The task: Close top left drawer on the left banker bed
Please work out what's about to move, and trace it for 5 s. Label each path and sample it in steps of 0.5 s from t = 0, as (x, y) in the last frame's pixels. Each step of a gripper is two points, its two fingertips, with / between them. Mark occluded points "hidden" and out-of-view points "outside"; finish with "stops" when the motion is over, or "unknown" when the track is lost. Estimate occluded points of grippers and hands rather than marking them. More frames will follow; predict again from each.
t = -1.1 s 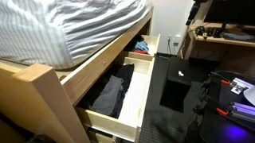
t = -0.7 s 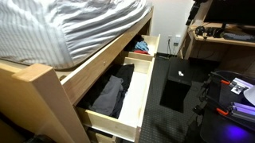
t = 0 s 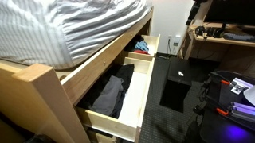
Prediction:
wooden drawer with dark clothes: (118, 96) (118, 96) (118, 96) (118, 96) (118, 96) (118, 96) (118, 96) (114, 95) (109, 94) (103, 92) (97, 90)
gripper: (189, 19)/(187, 24) (189, 19)/(187, 24) (184, 35)/(183, 42) (181, 44)/(179, 51) (181, 54)/(180, 61) (177, 59)/(175, 65) (166, 69)/(160, 73) (158, 76)/(150, 79) (152, 75)/(145, 78) (140, 72)/(134, 74) (137, 70)/(131, 71)

